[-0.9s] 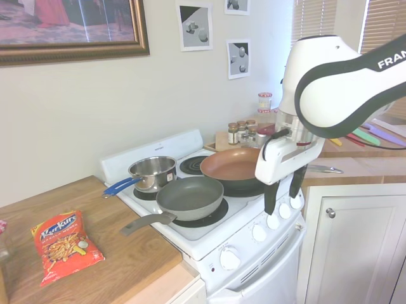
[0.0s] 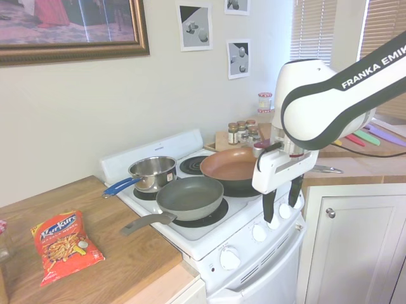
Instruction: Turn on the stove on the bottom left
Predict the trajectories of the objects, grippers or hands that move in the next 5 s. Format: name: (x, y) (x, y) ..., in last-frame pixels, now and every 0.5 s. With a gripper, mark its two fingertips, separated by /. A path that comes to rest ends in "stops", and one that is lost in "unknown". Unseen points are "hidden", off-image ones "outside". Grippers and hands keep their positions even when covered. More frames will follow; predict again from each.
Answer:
gripper: (290, 208)/(272, 221) (291, 216)/(272, 229) (289, 219)/(275, 228) (285, 222)/(278, 227) (281, 230)/(281, 230) (282, 233)/(282, 233) (279, 234)/(279, 234) (274, 233)/(274, 233) (272, 232)/(272, 232) (268, 230)/(268, 230) (266, 230)/(266, 230)

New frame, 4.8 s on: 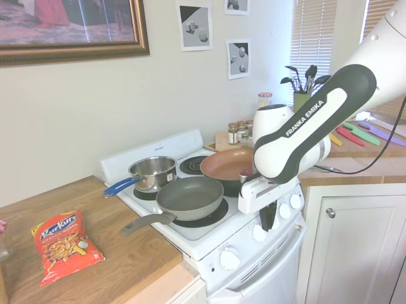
gripper: (267, 230)/(267, 230) (266, 228)/(266, 228) (262, 228)/(262, 228) (260, 229)/(260, 229) (257, 234)/(257, 234) (258, 237)/(258, 237) (259, 242)/(259, 242) (259, 242)/(259, 242) (254, 245)/(254, 245) (259, 238)/(259, 238) (271, 241)/(271, 241)

